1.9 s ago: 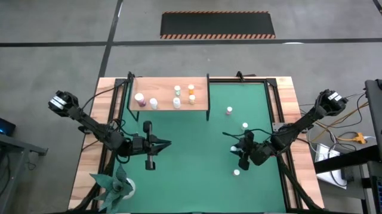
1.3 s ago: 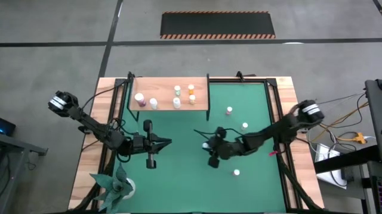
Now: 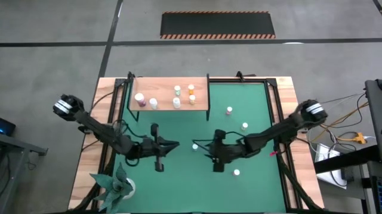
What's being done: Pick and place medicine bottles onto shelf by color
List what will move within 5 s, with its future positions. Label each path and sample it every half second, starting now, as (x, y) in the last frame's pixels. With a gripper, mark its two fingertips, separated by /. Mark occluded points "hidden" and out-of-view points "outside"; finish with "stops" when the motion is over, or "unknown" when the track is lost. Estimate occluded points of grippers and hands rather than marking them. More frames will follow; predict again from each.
robot's left gripper: (179, 143)/(179, 143) (194, 151)/(194, 152) (196, 144)/(197, 151) (196, 144)/(197, 149) (199, 151)/(200, 155) (180, 107)/(181, 111) (157, 78)/(159, 81) (164, 86)/(166, 89) stops
robot's right gripper: (204, 154)/(205, 146) (215, 154)/(215, 146) stops

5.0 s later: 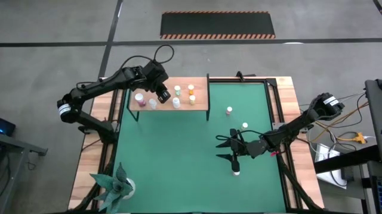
robot's left gripper: (164, 85)/(166, 88) (163, 85)/(166, 89) (165, 74)/(170, 81) (184, 93)/(186, 104) (192, 154)/(190, 166) (192, 159)/(190, 170) (193, 155)/(192, 167) (192, 153)/(191, 164) (189, 149)/(187, 161) (186, 145)/(184, 157) (186, 145)/(184, 157)
robot's right gripper: (216, 155)/(216, 148) (216, 155)/(216, 148) (216, 155)/(216, 147) (216, 155)/(216, 147) (216, 155)/(216, 147) (216, 155)/(216, 147) (216, 155)/(216, 148) (231, 154)/(233, 147) (245, 139)/(251, 132) (242, 127)/(249, 121) (242, 127)/(248, 122)

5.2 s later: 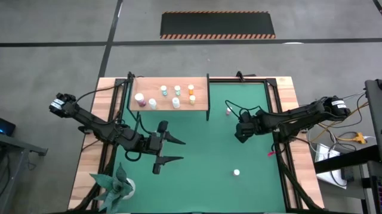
robot's left gripper: (186, 144)/(184, 157) (178, 136)/(177, 148) (165, 122)/(167, 133) (162, 120)/(164, 131) (162, 120)/(165, 131) (162, 120)/(165, 131) (162, 120)/(165, 131) (162, 120)/(164, 130) (162, 120)/(164, 130) (164, 121)/(166, 132) (166, 123)/(168, 134)
robot's right gripper: (243, 127)/(247, 123) (243, 124)/(245, 121) (230, 111)/(231, 107) (206, 85)/(207, 80) (202, 81)/(204, 77) (199, 78)/(200, 74) (195, 80)/(196, 76) (194, 81)/(195, 76) (195, 80)/(196, 74) (201, 77)/(203, 72) (204, 79)/(204, 79)

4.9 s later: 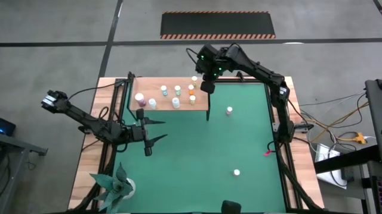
robot's left gripper: (166, 123)/(168, 133) (166, 123)/(168, 134) (166, 123)/(168, 134) (166, 123)/(168, 134) (166, 123)/(168, 134) (166, 123)/(168, 134) (166, 123)/(168, 134) (166, 123)/(168, 134) (168, 125)/(170, 136) (181, 110)/(183, 117) (184, 97)/(184, 97)
robot's right gripper: (204, 79)/(205, 78) (199, 80)/(199, 80) (196, 80)/(196, 80) (194, 79)/(194, 79) (197, 79)/(197, 79) (199, 95)/(199, 95) (195, 100)/(195, 100) (197, 99)/(197, 99) (209, 120)/(209, 120) (213, 137)/(213, 137) (214, 141)/(214, 141)

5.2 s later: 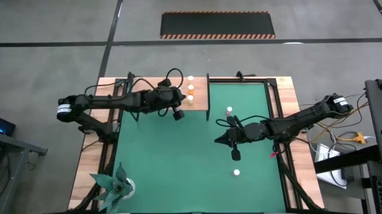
pink medicine bottle: (229, 111) (229, 111) (229, 111) (229, 111) (229, 111) (229, 111) hidden hidden hidden (215, 102) (206, 103)
robot's left gripper: (185, 96)/(185, 96) (188, 97)/(188, 97) (189, 97)/(189, 97) (192, 130)/(192, 130) (190, 139)/(190, 139) stops
robot's right gripper: (214, 141)/(214, 141) (214, 141)/(214, 141) (215, 141)/(215, 141) (232, 115)/(232, 115) (232, 111)/(235, 109) (225, 110)/(232, 106) (226, 111)/(232, 108) (227, 110)/(230, 109) (227, 102)/(229, 99) (214, 105)/(214, 101) (203, 106)/(203, 102)

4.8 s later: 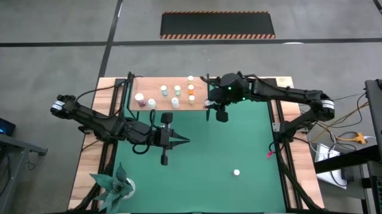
robot's left gripper: (190, 140)/(190, 140) (190, 140)/(190, 140) (190, 140)/(190, 140) (190, 140)/(190, 140) (190, 140)/(190, 140) (190, 140)/(190, 140) (190, 140)/(190, 140) (193, 145)/(193, 145) (204, 153)/(204, 153) (220, 164)/(220, 164) (224, 171)/(224, 171)
robot's right gripper: (205, 106)/(205, 103) (201, 101)/(201, 98) (202, 101)/(202, 98) (203, 102)/(203, 98) (203, 103)/(203, 98) (203, 101)/(203, 96) (208, 101)/(208, 95) (228, 137)/(227, 132) (235, 157)/(233, 152) (239, 155)/(238, 150) (243, 152)/(241, 149)

